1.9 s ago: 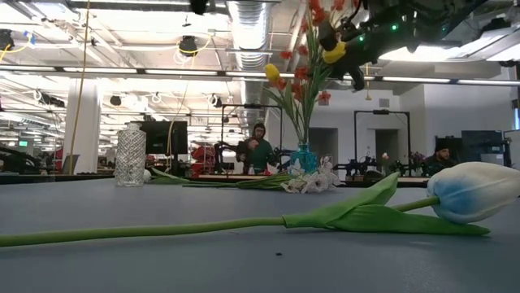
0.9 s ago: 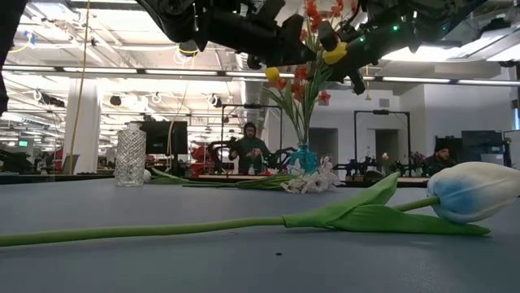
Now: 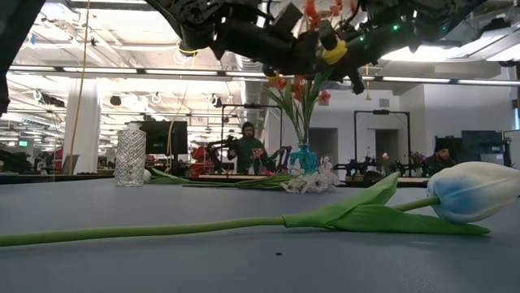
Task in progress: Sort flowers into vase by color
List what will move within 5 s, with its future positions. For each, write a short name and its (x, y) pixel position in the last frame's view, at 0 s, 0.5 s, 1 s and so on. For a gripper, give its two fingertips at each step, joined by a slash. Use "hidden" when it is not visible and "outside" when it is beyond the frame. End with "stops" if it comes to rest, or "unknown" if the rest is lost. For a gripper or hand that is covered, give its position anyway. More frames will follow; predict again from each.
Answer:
orange flower bunch: (320, 37) (319, 34) (318, 34) (318, 33) (323, 26) (339, 17) (373, 17) (380, 36) (352, 46) (341, 53) (336, 55)
robot's left gripper: (322, 70)/(325, 69) (320, 82)/(320, 82) (321, 87)/(322, 87) (316, 89)/(319, 89) (304, 85)/(311, 87) (300, 92)/(307, 93) (272, 48)/(278, 47) (245, 69)/(250, 66) (226, 74)/(231, 73) stops
robot's right gripper: (305, 78)/(306, 78) (304, 73)/(304, 73) (305, 76)/(306, 77) (308, 81)/(308, 82) (308, 68)/(308, 68) (316, 52)/(317, 52) (361, 53)/(361, 53) (341, 77)/(341, 78) (324, 85)/(325, 85) (316, 97)/(317, 98) (316, 101)/(317, 101)

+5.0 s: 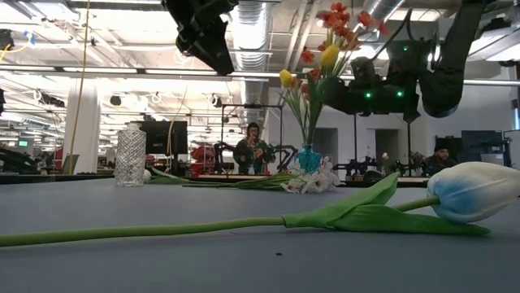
orange flower bunch: (336, 55) (323, 67) (323, 71) (323, 76) (331, 75) (319, 78) (314, 80) stops
robot's left gripper: (226, 74)/(231, 72) (226, 74)/(231, 72) (226, 74)/(232, 72) (227, 73)/(233, 71) (230, 71)/(235, 69) (232, 70)/(237, 68) (231, 67)/(234, 65) (223, 84)/(221, 83) (230, 142)/(228, 146) (242, 173)/(240, 177) (229, 196)/(227, 196)
robot's right gripper: (316, 101)/(317, 101) (308, 114)/(308, 114) (307, 127)/(308, 128) (305, 127)/(311, 129) (313, 123)/(320, 126) (311, 127)/(318, 130) (353, 129)/(357, 133) (395, 73)/(395, 87) (396, 57)/(394, 73) (407, 79)/(403, 92) (408, 88)/(400, 98)

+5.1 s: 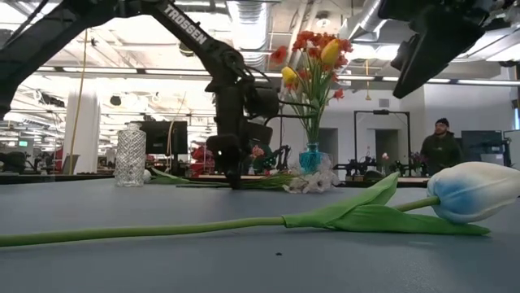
white flower bunch: (276, 180) (275, 114) (221, 22) (160, 16) (141, 25) (146, 33) (159, 50) (159, 59) (150, 99) stops
robot's left gripper: (230, 190)/(229, 190) (220, 122)/(220, 122) (199, 35)/(199, 35) (147, 50)/(147, 50) (139, 57)/(139, 57) (146, 62)/(146, 62) (153, 79)/(153, 79) (148, 88)/(151, 88) (137, 93)/(144, 92) (146, 82)/(149, 74) (153, 76)/(147, 62)
robot's right gripper: (406, 89)/(398, 98) (374, 79)/(370, 89) (338, 63)/(337, 74) (321, 63)/(322, 72) (319, 63)/(321, 72) (315, 56)/(317, 67) (314, 54)/(316, 65) (315, 53)/(316, 63) (315, 52)/(317, 63) (313, 43)/(314, 55) (320, 31)/(318, 45)

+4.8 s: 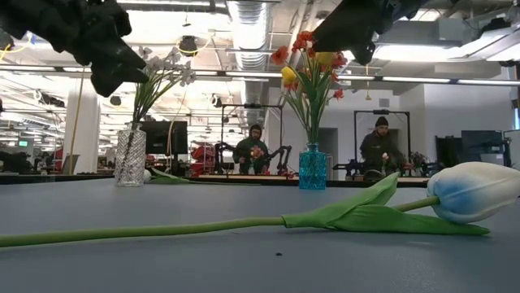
blue and white tulip: (325, 215) (325, 215) (325, 215) (323, 214) (315, 212) (323, 213) (331, 215) stops
robot's left gripper: (147, 79)/(144, 67) (149, 99)/(138, 86) (150, 80)/(127, 60) (244, 123)/(243, 104) (260, 227)/(277, 234) (273, 175)/(283, 179) (245, 190)/(251, 199) (220, 98)/(216, 98) (184, 103)/(173, 104) (178, 45)/(170, 37) (172, 13)/outside
robot's right gripper: (315, 38)/(315, 51) outside/(364, 5) outside outside outside outside outside outside outside outside outside

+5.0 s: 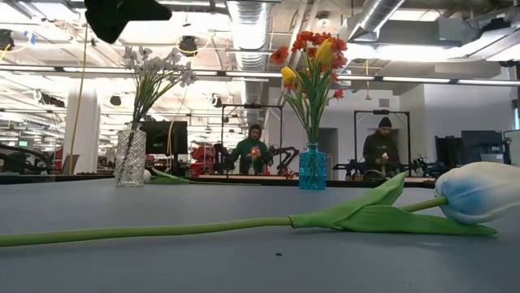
white flower bunch: hidden hidden hidden (258, 3) (258, 7) (257, 6) (241, 5) (185, 9) (128, 12) (116, 18) (113, 29)
robot's left gripper: (172, 13)/outside outside outside outside outside outside outside outside outside (122, 8)/(122, 8) (122, 33)/(122, 33)

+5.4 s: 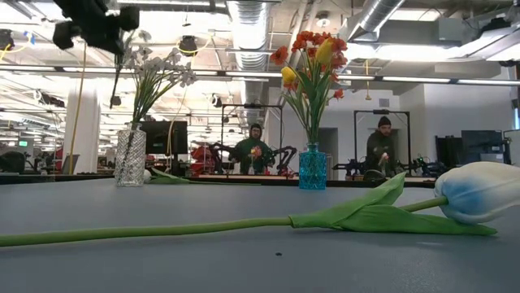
white flower bunch: (122, 49) (131, 60) (138, 71) (142, 82) (146, 93) (139, 96) (136, 97) (135, 93) stops
robot's left gripper: (125, 54)/(125, 54) (132, 66)/(132, 66) (136, 80)/(136, 80) (140, 80)/(140, 80) (151, 91)/(151, 91) (144, 102)/(144, 102) (138, 109)/(144, 106) (120, 98)/(131, 93) (117, 82)/(127, 75) (103, 80)/(109, 67) (103, 55)/(104, 34)

